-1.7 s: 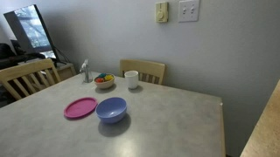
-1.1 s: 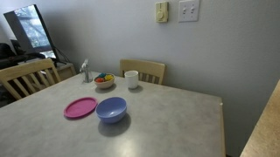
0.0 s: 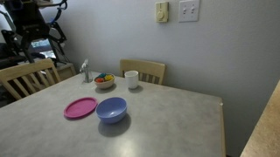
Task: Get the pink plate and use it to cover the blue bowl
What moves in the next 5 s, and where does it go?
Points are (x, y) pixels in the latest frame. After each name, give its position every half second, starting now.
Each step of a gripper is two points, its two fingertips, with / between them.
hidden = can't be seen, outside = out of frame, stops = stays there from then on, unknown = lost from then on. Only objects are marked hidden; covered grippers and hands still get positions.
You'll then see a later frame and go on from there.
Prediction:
gripper: (64, 54)/(35, 61) (69, 57)/(43, 65) (90, 68)/(70, 74) (93, 77)/(77, 83) (92, 82)/(76, 87) (92, 86)/(76, 91) (95, 96)/(80, 100) (98, 98)/(84, 102) (101, 99)/(87, 103) (100, 100)/(91, 102) (97, 102)/(95, 102)

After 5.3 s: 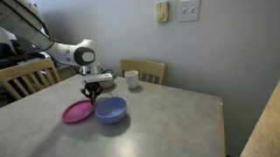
pink plate: (79, 111) (73, 107) (77, 99) (84, 95) (87, 96) (85, 102) (89, 102) (88, 92) (91, 90) (95, 94) (99, 99)
gripper: (94, 102)/(92, 103) (88, 96)/(86, 97) (92, 89)/(90, 89) (100, 85)/(98, 85) (103, 86)/(101, 86) (102, 94)/(100, 94) (107, 93)/(105, 93) (106, 86)/(103, 86) (112, 88)/(109, 88) (118, 92)/(116, 92) (118, 102)/(116, 102)

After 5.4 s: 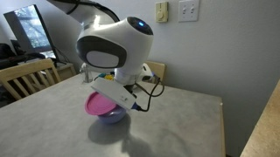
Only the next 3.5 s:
pink plate: (102, 103) (102, 104) (103, 106) (105, 106) (107, 106) stops
gripper: (119, 104)/(117, 103) (118, 107)/(117, 106) (120, 111)/(118, 109) (120, 110)/(118, 108) (122, 110)/(120, 108) (124, 110)/(121, 108) (128, 109)/(116, 101) (117, 102)/(97, 95)

